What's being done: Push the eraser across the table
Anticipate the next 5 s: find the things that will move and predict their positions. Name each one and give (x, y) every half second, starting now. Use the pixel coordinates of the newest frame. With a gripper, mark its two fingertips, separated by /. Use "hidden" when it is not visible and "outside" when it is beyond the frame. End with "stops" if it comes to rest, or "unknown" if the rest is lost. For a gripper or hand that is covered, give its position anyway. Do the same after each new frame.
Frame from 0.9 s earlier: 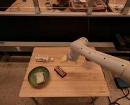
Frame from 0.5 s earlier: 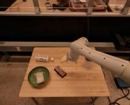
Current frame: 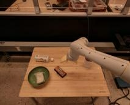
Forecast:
black and orange eraser: (60, 72) (60, 72) (60, 72) (60, 72) (60, 72) (60, 72) (60, 72) (61, 73) (61, 74) (62, 76) (64, 79)
robot's right gripper: (74, 63)/(61, 62) (74, 63)/(61, 62) (74, 63)/(61, 62) (72, 61)/(60, 60) (65, 59)/(60, 59) (60, 62)/(57, 62) (59, 64)/(56, 64) (59, 65)/(56, 65) (59, 66)/(57, 66) (60, 69)/(57, 69) (61, 71)/(58, 71)

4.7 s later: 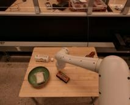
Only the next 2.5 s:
black and orange eraser: (63, 77) (64, 80) (66, 83) (67, 86) (69, 91) (70, 93)
robot's right gripper: (60, 70)/(58, 70) (61, 72)/(59, 72) (64, 75)/(61, 75) (65, 77)/(62, 77) (64, 84)/(62, 84) (66, 88)/(63, 89)

